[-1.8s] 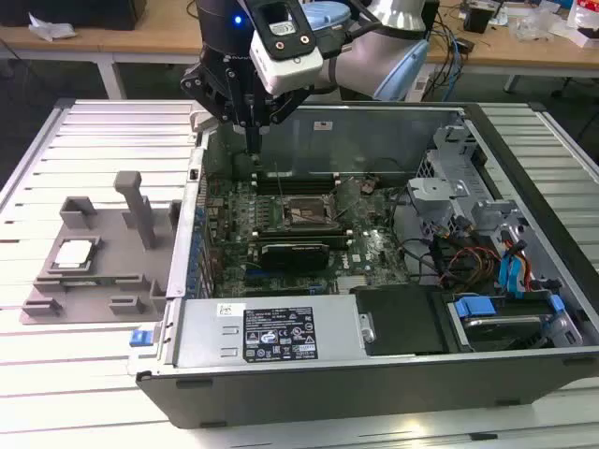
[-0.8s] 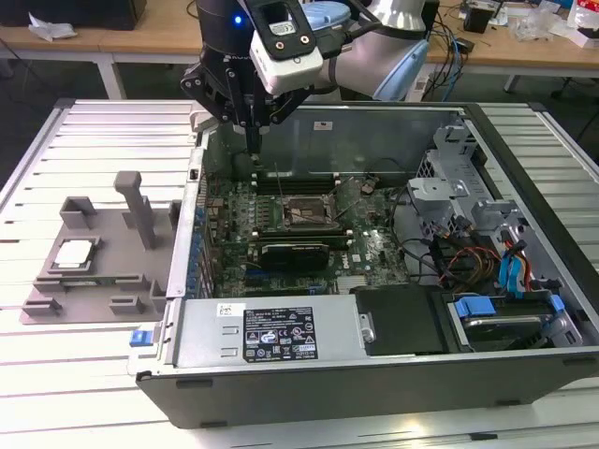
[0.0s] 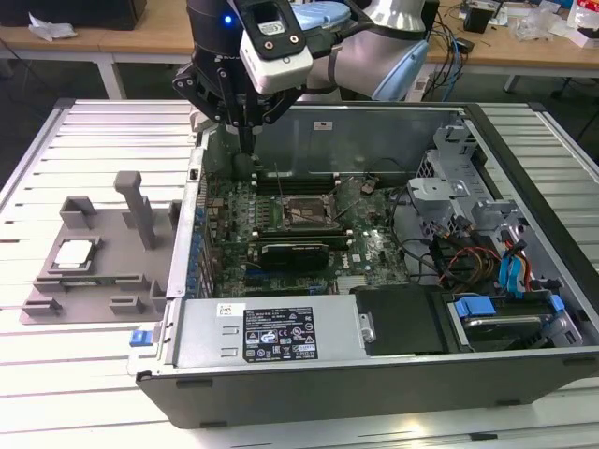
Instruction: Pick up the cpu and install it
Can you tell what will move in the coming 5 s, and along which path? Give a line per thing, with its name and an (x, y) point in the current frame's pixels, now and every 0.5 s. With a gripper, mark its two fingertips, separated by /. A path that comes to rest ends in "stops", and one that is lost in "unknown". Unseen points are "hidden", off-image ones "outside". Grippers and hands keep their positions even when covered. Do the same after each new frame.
gripper: (249, 154)/(248, 154) (244, 154)/(243, 154) (238, 154)/(238, 154) (232, 154)/(231, 154) (222, 155)/(221, 155) (216, 155)/(216, 155) (208, 155)/(208, 155) (191, 155)/(191, 155) (179, 155)/(178, 155) (169, 155)/(169, 155) (162, 155)/(161, 155)

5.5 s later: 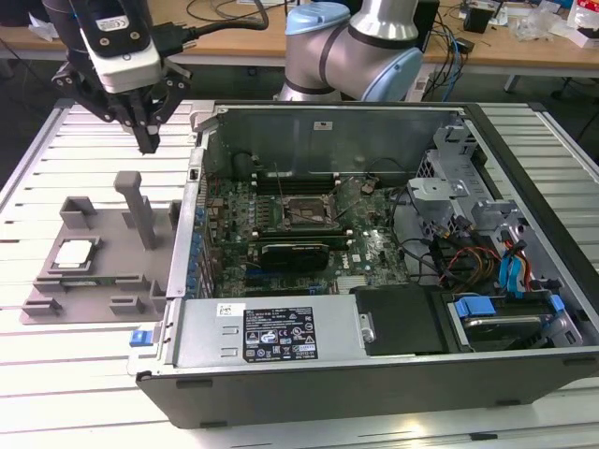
gripper: (154, 155)/(153, 155) (141, 157)/(140, 157) (133, 159)/(132, 159) (128, 162)/(128, 162) (123, 165)/(123, 165) (117, 169)/(117, 169) (111, 172)/(111, 172) (106, 178)/(106, 178) (101, 181)/(101, 181) (99, 183)/(99, 183) (98, 186)/(97, 185)

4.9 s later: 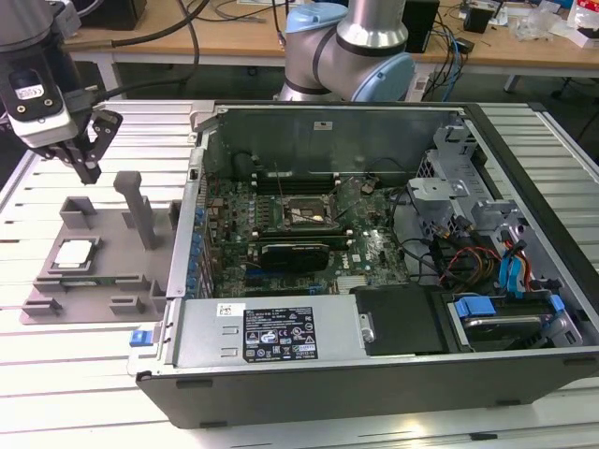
gripper: (98, 185)/(97, 185) (98, 186)/(97, 186) (98, 190)/(98, 190) (93, 192)/(93, 192) (89, 192)/(88, 192) (88, 192)/(87, 192) (87, 192)/(86, 192) (86, 193)/(85, 193) (85, 194)/(84, 194) stops

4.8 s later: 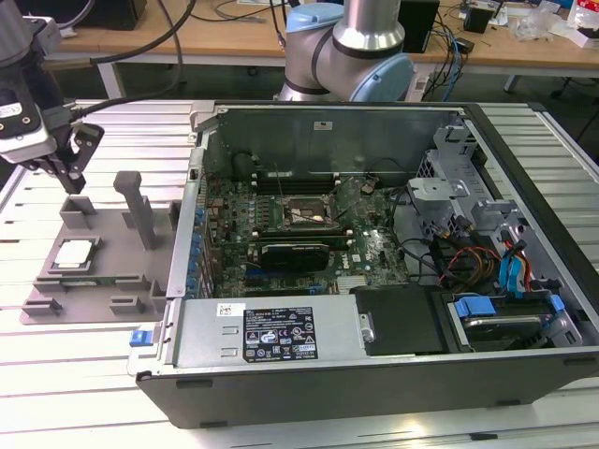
gripper: (82, 195)/(82, 195) (81, 197)/(80, 197) (79, 198)/(79, 198) (77, 200)/(76, 200) (75, 202)/(75, 202) (73, 204)/(73, 204) (71, 206)/(70, 206) (69, 208)/(69, 208) (67, 210)/(67, 210) (65, 212)/(65, 212) (63, 214)/(62, 214)

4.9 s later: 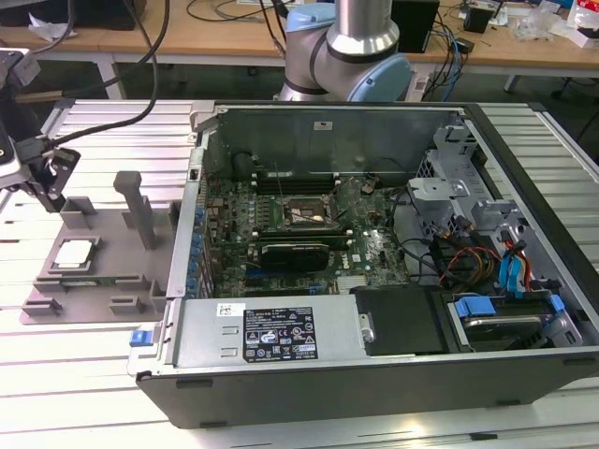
gripper: (63, 213)/(63, 213) (62, 218)/(62, 218) (63, 222)/(63, 222) (65, 227)/(64, 227) (67, 230)/(67, 230) (68, 243)/(67, 243) (75, 252)/(74, 252) (87, 252)/(61, 252) (93, 251)/(54, 251) (95, 254)/(57, 253) (98, 258)/(60, 258)

